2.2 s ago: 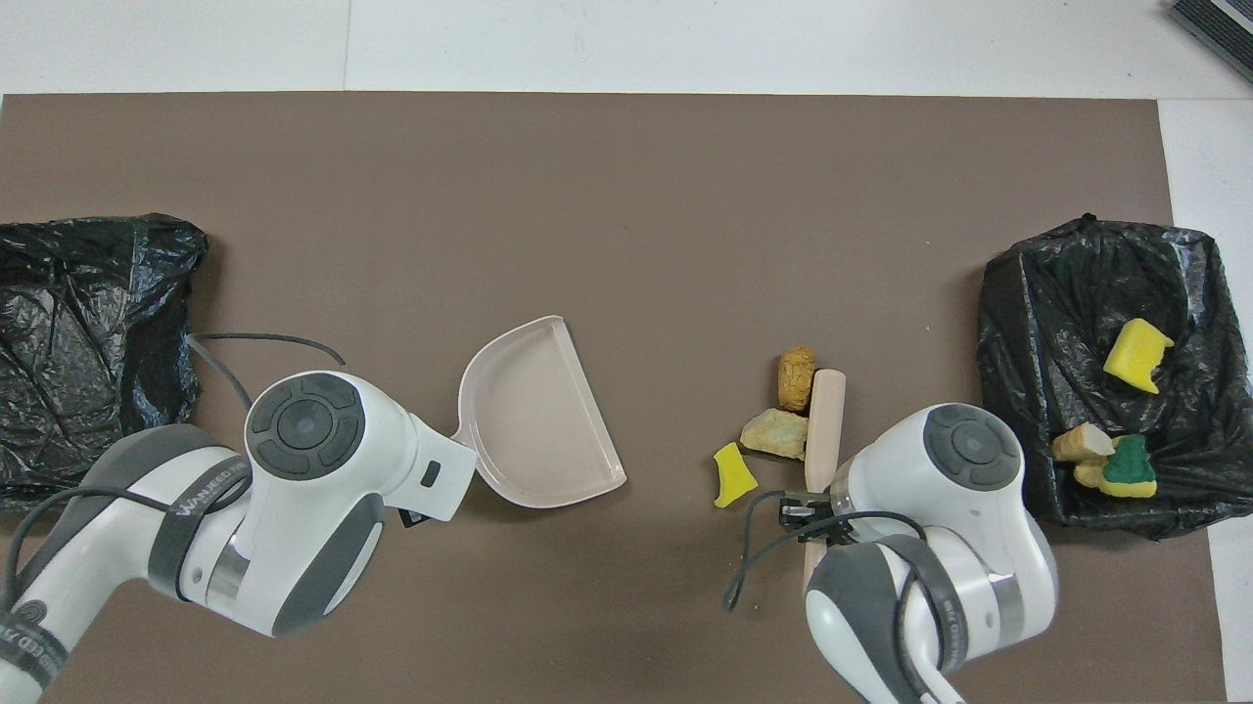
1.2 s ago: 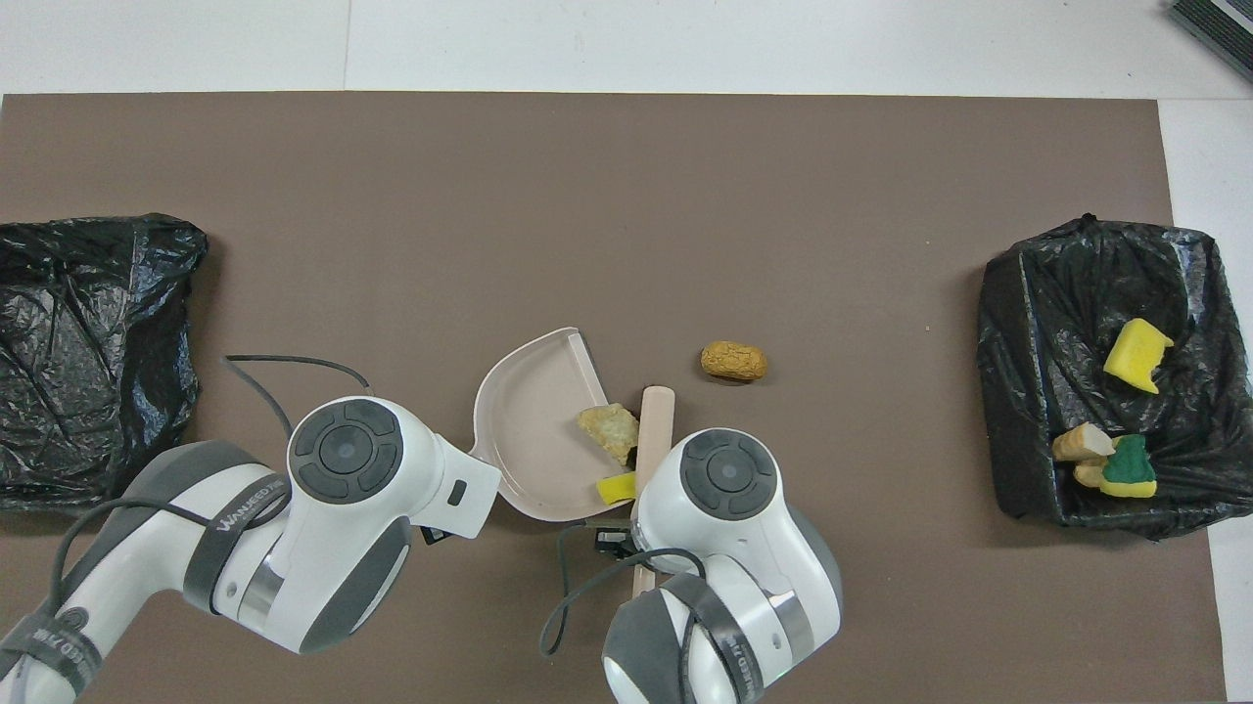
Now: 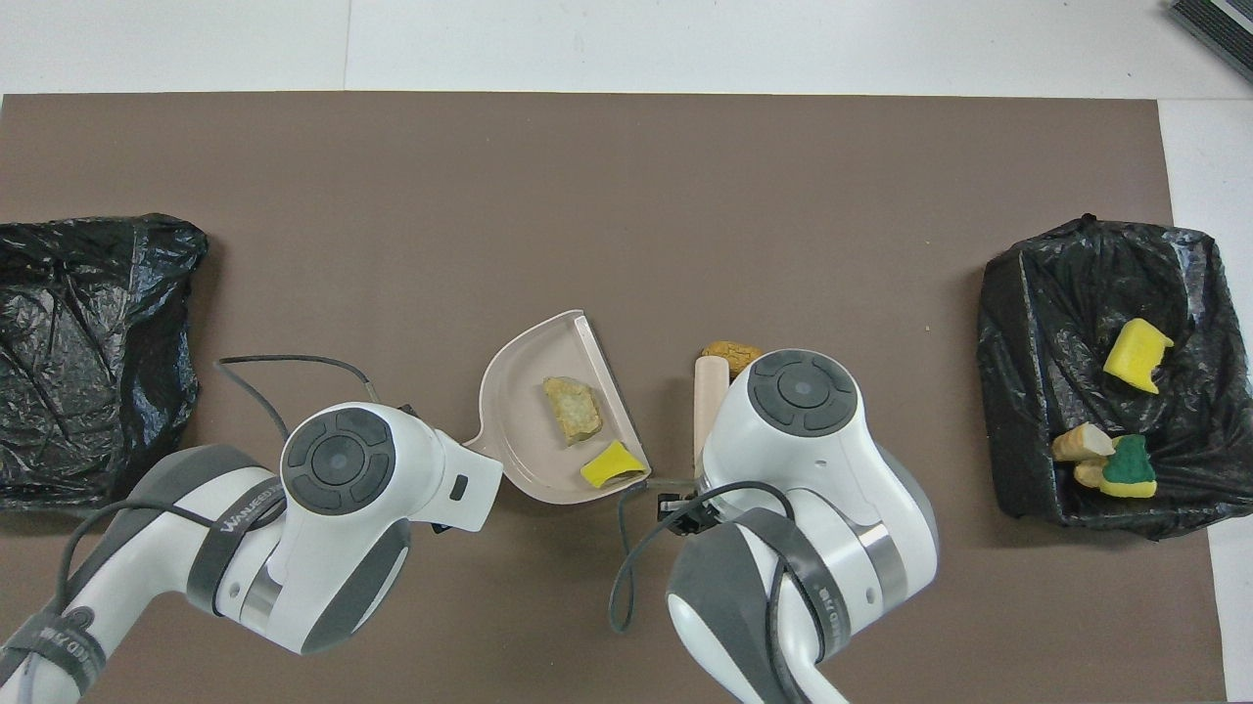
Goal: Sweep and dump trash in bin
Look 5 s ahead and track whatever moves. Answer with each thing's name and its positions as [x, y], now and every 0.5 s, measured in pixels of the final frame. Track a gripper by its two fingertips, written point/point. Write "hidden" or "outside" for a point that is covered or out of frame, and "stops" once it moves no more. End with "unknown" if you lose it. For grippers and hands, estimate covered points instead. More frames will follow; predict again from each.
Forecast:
beige dustpan: [542, 418] [542, 417] [541, 416] [536, 410] [499, 373] [422, 316] [263, 288] [77, 296] [5, 340] [4, 373] [4, 402]
beige hand brush: [709, 475] [818, 407] [755, 434] [700, 455] [695, 463] [690, 485] [641, 541] [613, 582] stops
brown nugget: [732, 362] [732, 362] [694, 368] [604, 386] [516, 368] [444, 307] [291, 271] [139, 250] hidden hidden [31, 350]
tan bread-like chunk: [572, 407] [574, 405] [572, 405] [546, 409] [483, 385] [411, 331] [261, 305] [112, 295] hidden hidden [0, 389]
yellow sponge piece: [611, 463] [615, 458] [614, 457] [602, 451] [560, 407] [494, 339] [347, 299] [143, 298] [13, 355] [6, 379] [40, 400]
robot's left gripper: [444, 481]/[433, 459] [446, 484]/[434, 462] [444, 483]/[432, 462] [443, 484]/[431, 463] [429, 467]/[412, 449] [324, 414]/[300, 400] [160, 397]/[132, 388] outside outside outside outside
robot's right gripper: [770, 507]/[747, 506] [839, 456]/[818, 459] [739, 493]/[720, 501] [694, 513]/[677, 526] [755, 509]/[736, 521] [702, 564]/[680, 568] [644, 626]/[622, 627] [641, 636]/[598, 640] [666, 588]/[587, 592] [765, 498]/[676, 514] [902, 397]/[812, 426]

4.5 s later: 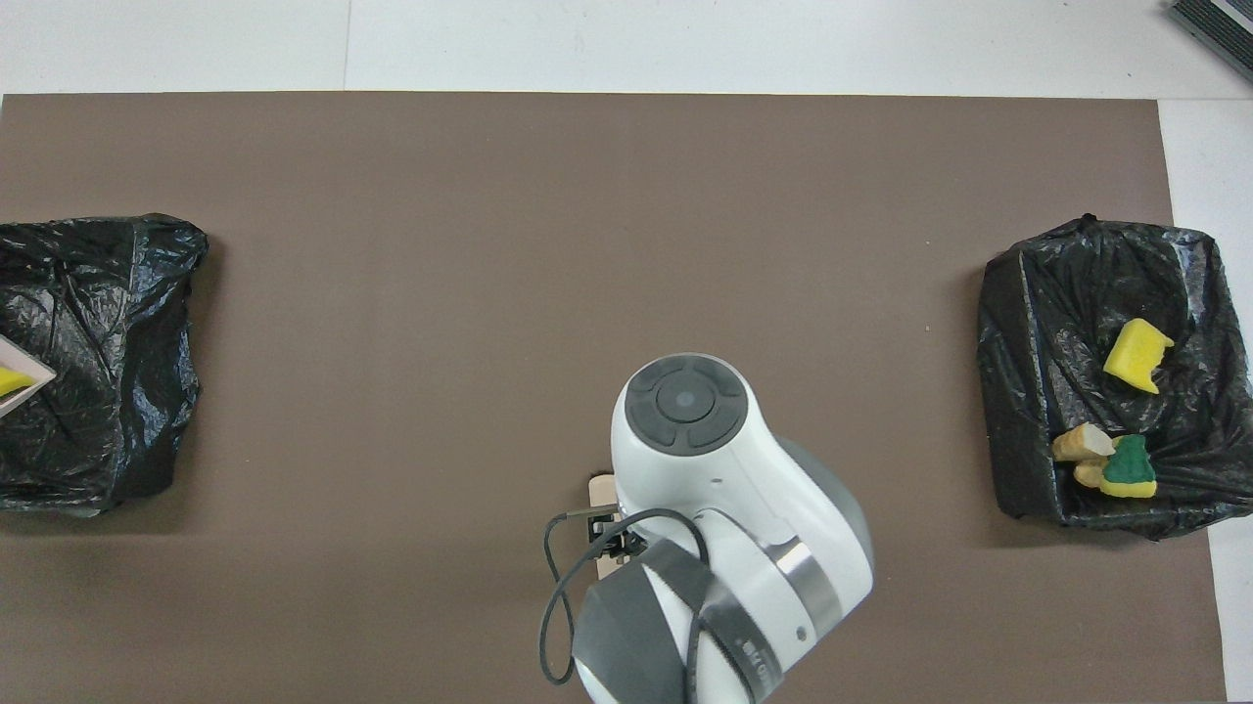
beige dustpan: [4, 374] [4, 403] [4, 417] hidden [41, 317] [141, 256] [353, 241] [524, 256] [582, 283] [588, 304] [597, 328]
brown nugget: hidden [31, 350] [67, 341] [74, 340] [74, 340] [74, 340] hidden [74, 340] stops
tan bread-like chunk: hidden [0, 389] [19, 376] [31, 379] hidden [31, 379] stops
yellow sponge piece: [6, 379] [40, 400] [71, 414] [78, 420] [78, 420] [78, 420] [78, 420] hidden [78, 420] stops
robot's left gripper: outside outside outside outside outside [144, 368]/[112, 357] [367, 357]/[337, 352] [532, 360]/[506, 357] [578, 390]/[554, 387] [583, 409]/[559, 407] [601, 416]/[576, 415]
robot's right gripper: [766, 497]/[677, 513] [905, 396]/[815, 425] [1056, 328]/[963, 366] [1164, 315]/[1064, 344] [1185, 335]/[1077, 339] [1185, 339]/[1076, 337] [1177, 339]/[1068, 339] [1178, 314]/[1070, 312] stops

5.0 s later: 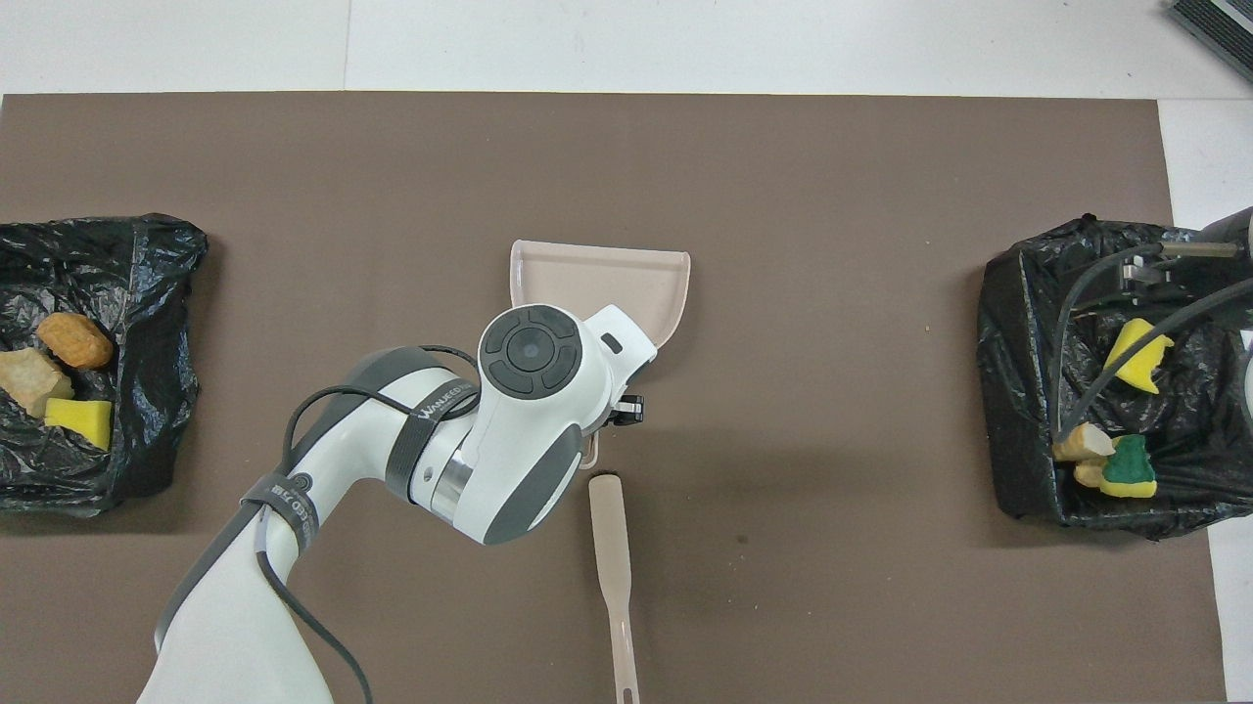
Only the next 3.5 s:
robot's left gripper: [601, 416]/[575, 415] [591, 391]/[518, 394] [453, 345]/[374, 360] [254, 366]/[167, 368] [151, 372]/[44, 370] [85, 375]/outside [66, 381]/outside [66, 384]/outside

